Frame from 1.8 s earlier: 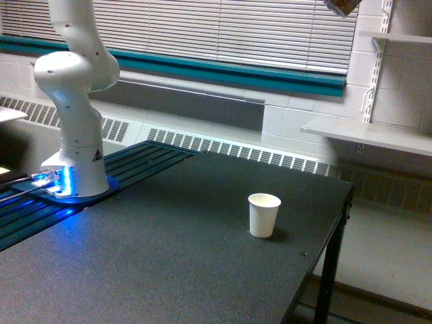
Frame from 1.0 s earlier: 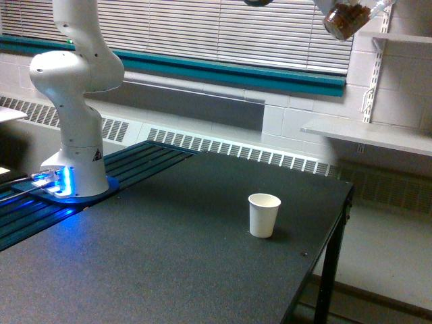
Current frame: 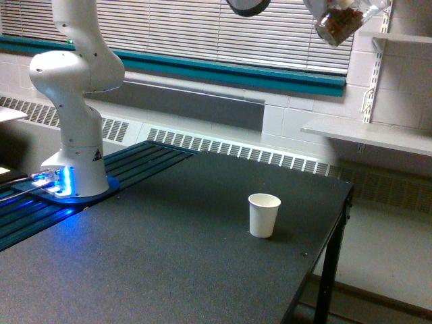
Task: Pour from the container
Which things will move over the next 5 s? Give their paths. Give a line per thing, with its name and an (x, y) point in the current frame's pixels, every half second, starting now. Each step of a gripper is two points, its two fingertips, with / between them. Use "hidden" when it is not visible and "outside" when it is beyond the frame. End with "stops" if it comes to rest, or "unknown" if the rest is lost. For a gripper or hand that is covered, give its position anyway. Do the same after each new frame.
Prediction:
clear plastic cup: (351, 14) (335, 28) (315, 38) (294, 51) (281, 65) (268, 78) (258, 92) (250, 107) (242, 119) (234, 128) (227, 136)
brown almonds: (340, 25) (322, 40) (302, 53) (282, 66) (269, 78) (256, 91) (246, 104) (239, 119) (230, 131) (222, 140) (217, 148)
gripper: (345, 11)/(345, 13) (328, 26)/(328, 28) (308, 39)/(308, 40) (287, 53)/(288, 55) (269, 68)/(269, 70) (260, 76)/(261, 78) (255, 93)/(255, 94) (247, 109)/(247, 110) (239, 120)/(240, 121) (231, 130)/(231, 131) (225, 138)/(225, 139)

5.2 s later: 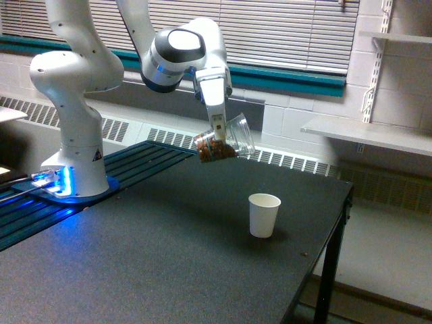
clear plastic cup: (225, 140) (223, 144) (224, 148) (226, 154) (227, 158) (226, 163) (227, 165) (229, 166) stops
brown almonds: (215, 151) (213, 154) (214, 158) (216, 163) (218, 166) (220, 171) (223, 173) (226, 176) (233, 181) (244, 194) (251, 203)
gripper: (223, 141)/(223, 142) (221, 144)/(221, 145) (222, 149)/(222, 150) (225, 154)/(224, 155) (226, 158)/(225, 159) (224, 162)/(224, 163) (225, 165)/(225, 165) (228, 166)/(227, 167) stops

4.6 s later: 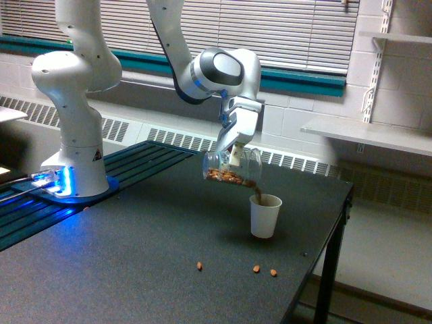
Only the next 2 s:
brown almonds: (246, 196) (252, 205) (259, 212) (263, 217) (264, 218)

